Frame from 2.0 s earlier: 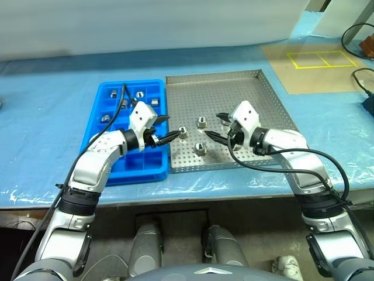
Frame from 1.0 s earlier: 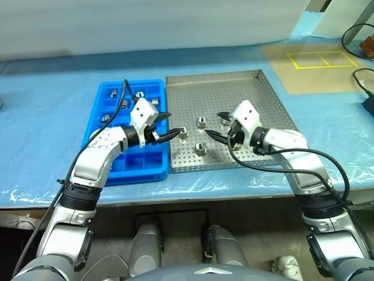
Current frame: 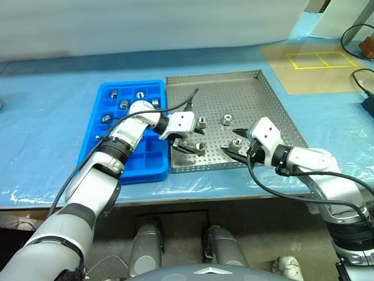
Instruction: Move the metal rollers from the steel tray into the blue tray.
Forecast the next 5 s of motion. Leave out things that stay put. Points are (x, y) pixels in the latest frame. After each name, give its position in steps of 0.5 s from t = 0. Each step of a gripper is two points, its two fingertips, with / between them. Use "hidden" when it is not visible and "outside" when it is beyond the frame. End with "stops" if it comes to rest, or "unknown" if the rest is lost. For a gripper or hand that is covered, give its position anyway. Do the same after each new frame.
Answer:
metal roller: (200, 148) (196, 148) (198, 148) (198, 147) (197, 120) (126, 117) (99, 137) (110, 136) (116, 140) (115, 140) hidden
metal roller: hidden hidden hidden hidden (176, 133) (188, 132) hidden hidden hidden (196, 133) (191, 132)
metal roller: (236, 144) (232, 143) (233, 143) (233, 143) (229, 142) (241, 146) hidden hidden hidden (248, 149) hidden
metal roller: (227, 119) (222, 119) (223, 119) (223, 119) (219, 118) hidden (250, 124) (247, 124) hidden hidden hidden
left gripper: (205, 134)/(199, 153) (206, 139)/(202, 157) (202, 142)/(198, 157) (201, 144)/(199, 155) (203, 114)/(203, 128) (131, 111)/(136, 121) (105, 133)/(109, 138) (115, 132)/(120, 138) (109, 121)/(124, 132) (151, 87)/(162, 102) (167, 98)/(175, 112)
right gripper: (232, 130)/(220, 148) (238, 132)/(224, 148) (241, 131)/(228, 147) (240, 130)/(227, 146) (222, 118)/(209, 136) (173, 105)/(167, 126) (150, 117)/(147, 140) (160, 121)/(157, 143) (165, 116)/(160, 137) (185, 104)/(178, 124) (202, 107)/(192, 124)

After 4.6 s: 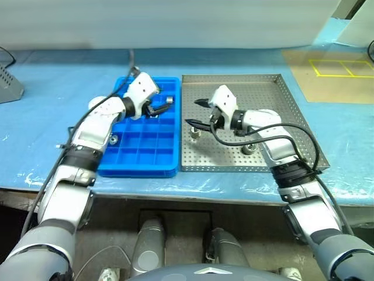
metal roller: (113, 139) hidden hidden hidden hidden hidden hidden (102, 145) (112, 139) hidden hidden
metal roller: (195, 132) (190, 132) (186, 132) (183, 133) (181, 134) (180, 134) (168, 124) (139, 109) (122, 123) (132, 123) (134, 123)
metal roller: (249, 148) hidden hidden hidden hidden hidden hidden (236, 144) hidden hidden hidden
metal roller: hidden hidden hidden (258, 136) (256, 135) (255, 135) (254, 135) hidden hidden (276, 145) (276, 145)
left gripper: (161, 90)/(172, 104) (168, 100)/(175, 114) (176, 110)/(179, 124) (181, 118)/(182, 133) (182, 129)/(182, 143) (181, 129)/(181, 141) (170, 118)/(170, 131) (141, 102)/(143, 116) (121, 118)/(129, 127) (130, 117)/(138, 125) (138, 112)/(148, 121)
right gripper: (193, 102)/(185, 120) (205, 109)/(194, 125) (216, 116)/(203, 130) (223, 121)/(209, 134) (223, 124)/(209, 138) (221, 123)/(207, 137) (209, 113)/(197, 129) (180, 95)/(171, 115) (160, 102)/(154, 123) (163, 103)/(157, 124) (167, 105)/(160, 125)

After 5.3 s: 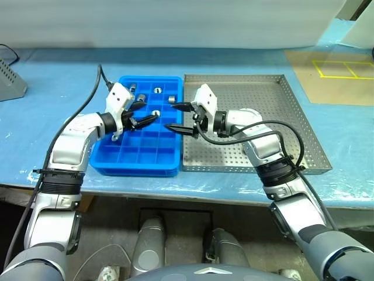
metal roller: (116, 138) hidden (92, 150) (94, 150) (95, 150) (94, 150) (93, 150) hidden (109, 140) (119, 136) (117, 137)
metal roller: hidden hidden (115, 132) (116, 132) (117, 132) (117, 133) (116, 133) hidden (132, 126) (141, 123) (139, 123)
metal roller: hidden (205, 122) (196, 122) (194, 122) (194, 123) (192, 124) (188, 118) (172, 98) (129, 117) (114, 147) (125, 150)
metal roller: (249, 149) (241, 145) (231, 142) (230, 142) (231, 142) (231, 142) (231, 142) (231, 142) hidden hidden hidden
metal roller: hidden (231, 120) (221, 118) (221, 118) (221, 118) (221, 118) (221, 118) (222, 118) hidden (250, 123) (246, 122)
metal roller: hidden (261, 139) (251, 135) (250, 135) (251, 135) (250, 135) (250, 135) hidden hidden (279, 146) (276, 144)
left gripper: (147, 104)/(158, 116) (182, 99)/(191, 113) (192, 106)/(204, 115) (195, 113)/(206, 120) (193, 118)/(201, 125) (191, 120)/(196, 126) (187, 114)/(193, 121) (175, 93)/(181, 105) (129, 112)/(136, 124) (115, 141)/(123, 152) (125, 145)/(132, 155)
right gripper: (170, 105)/(164, 126) (230, 101)/(216, 116) (248, 107)/(231, 119) (251, 106)/(233, 118) (253, 106)/(235, 118) (253, 106)/(234, 117) (243, 105)/(226, 117) (207, 100)/(195, 118) (159, 112)/(155, 134) (146, 125)/(144, 148) (150, 124)/(149, 147)

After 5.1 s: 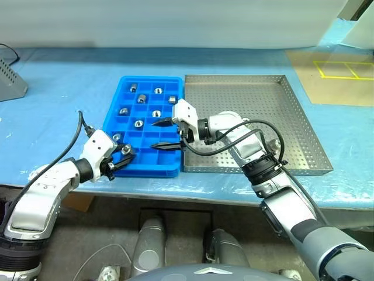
metal roller: (116, 138) hidden hidden hidden hidden hidden hidden (102, 145) (112, 139) (113, 138) hidden
metal roller: (138, 124) (139, 124) hidden (126, 129) (124, 129) (124, 129) (123, 129) (124, 129) (134, 124) stops
metal roller: (127, 150) (132, 155) (129, 156) (121, 162) (120, 161) (120, 161) (119, 162) (119, 161) (128, 156) stops
metal roller: hidden hidden (246, 148) (238, 145) (238, 144) (238, 143) (236, 141) (192, 122) (170, 123) (165, 124) (166, 126)
metal roller: (245, 122) (246, 122) hidden (229, 119) (228, 119) (228, 119) (227, 119) hidden (242, 122) (241, 121) (238, 122)
left gripper: (127, 145)/(134, 155) (128, 132)/(141, 150) (168, 120)/(178, 139) (187, 122)/(197, 141) (185, 121)/(195, 139) (183, 122)/(193, 140) (181, 123)/(191, 140) (137, 100)/(150, 118) (116, 104)/(132, 120) (122, 104)/(139, 119) (147, 108)/(160, 123)
right gripper: (151, 124)/(150, 146) (155, 124)/(154, 145) (205, 117)/(196, 133) (242, 128)/(230, 142) (243, 131)/(231, 144) (236, 136)/(228, 146) (233, 135)/(226, 145) (188, 115)/(182, 126) (167, 117)/(161, 128) (167, 112)/(157, 128) (208, 88)/(193, 100)

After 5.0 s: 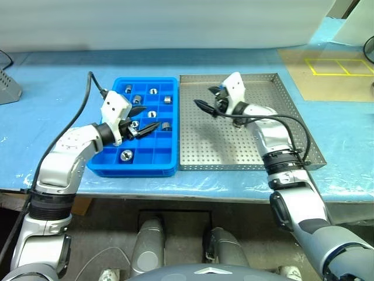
metal roller: hidden hidden hidden hidden hidden (106, 141) (115, 137) (117, 136) (116, 137) hidden hidden
metal roller: (127, 156) (119, 159) (119, 159) (119, 159) (119, 159) (122, 158) (129, 154) (131, 154) (131, 154) (122, 159) (113, 163)
metal roller: (166, 126) (157, 127) (157, 127) (157, 127) (157, 127) (161, 127) hidden hidden (170, 126) hidden hidden
metal roller: (238, 122) (230, 117) (230, 118) (229, 119) (223, 119) (176, 118) (162, 137) (163, 147) (165, 155) (157, 157) (148, 160)
metal roller: hidden hidden hidden hidden hidden (267, 139) (275, 144) (276, 145) (275, 145) (263, 140) (252, 135)
left gripper: (147, 108)/(160, 123) (161, 109)/(174, 125) (162, 108)/(175, 124) (161, 108)/(174, 124) (161, 108)/(174, 124) (105, 104)/(121, 119) (119, 137)/(134, 155) (124, 138)/(139, 155) (129, 130)/(143, 146) (155, 126)/(167, 141) (181, 121)/(191, 136)
right gripper: (208, 88)/(193, 100) (224, 105)/(213, 110) (227, 109)/(217, 114) (226, 113)/(217, 117) (220, 114)/(210, 118) (167, 111)/(162, 122) (150, 132)/(148, 145) (154, 137)/(152, 151) (163, 136)/(160, 153) (214, 133)/(205, 146) (265, 131)/(250, 139)

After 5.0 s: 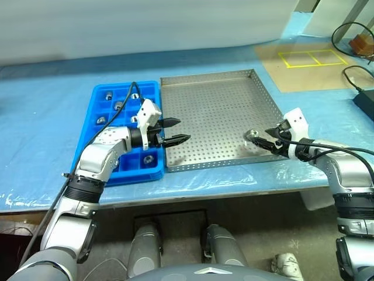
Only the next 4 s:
metal roller: hidden (120, 131) hidden hidden (129, 126) (147, 121) (143, 122) (135, 124) hidden
metal roller: (113, 163) (115, 163) (114, 163) (112, 164) (122, 158) (138, 151) (134, 153) (128, 155) (122, 157)
metal roller: hidden hidden hidden (150, 129) (161, 127) hidden hidden (164, 126) (161, 126)
metal roller: (148, 160) (150, 159) (149, 159) (148, 160) (158, 157) (172, 154) (168, 155) (162, 156) (157, 157)
metal roller: (252, 135) (254, 135) (245, 130) (234, 124) (168, 118) (144, 133) (153, 132) (146, 139) (139, 142)
left gripper: (181, 121)/(191, 136) (176, 122)/(187, 138) (168, 118)/(178, 133) (158, 113)/(170, 128) (109, 115)/(127, 129) (87, 123)/(109, 135) (104, 118)/(124, 131) (134, 108)/(151, 122) (154, 102)/(169, 117)
right gripper: (265, 131)/(250, 139) (259, 128)/(244, 135) (248, 124)/(235, 133) (235, 119)/(225, 127) (167, 111)/(160, 123) (143, 126)/(137, 140) (152, 126)/(146, 138) (185, 107)/(175, 118) (207, 106)/(195, 115)

